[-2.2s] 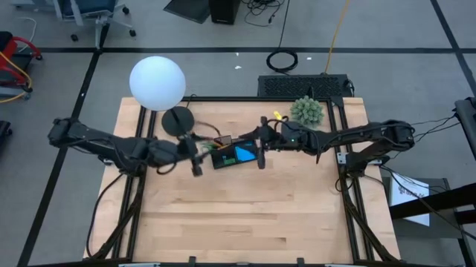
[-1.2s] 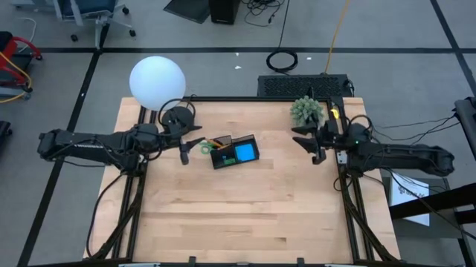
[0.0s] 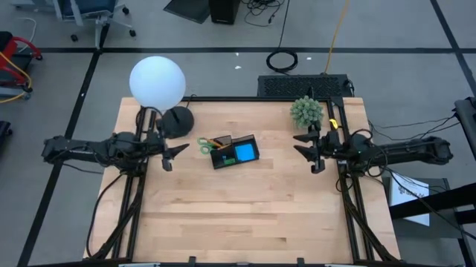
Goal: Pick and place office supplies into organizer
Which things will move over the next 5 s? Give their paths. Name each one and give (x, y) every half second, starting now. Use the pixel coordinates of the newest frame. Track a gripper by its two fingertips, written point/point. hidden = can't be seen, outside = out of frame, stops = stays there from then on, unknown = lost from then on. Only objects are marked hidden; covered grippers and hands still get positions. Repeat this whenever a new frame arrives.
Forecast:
robot's left gripper: (188, 134)/(190, 144) (177, 132)/(179, 142) (175, 132)/(177, 142) (176, 133)/(178, 143) (177, 135)/(179, 145) (178, 136)/(181, 146) (177, 134)/(180, 144) (179, 140)/(181, 150) (184, 146)/(184, 156) (186, 151)/(186, 162) (189, 153)/(189, 163)
robot's right gripper: (294, 144)/(294, 136) (310, 141)/(309, 133) (313, 140)/(312, 132) (306, 145)/(306, 137) (303, 148)/(303, 140) (299, 152)/(299, 144) (297, 153)/(298, 145) stops

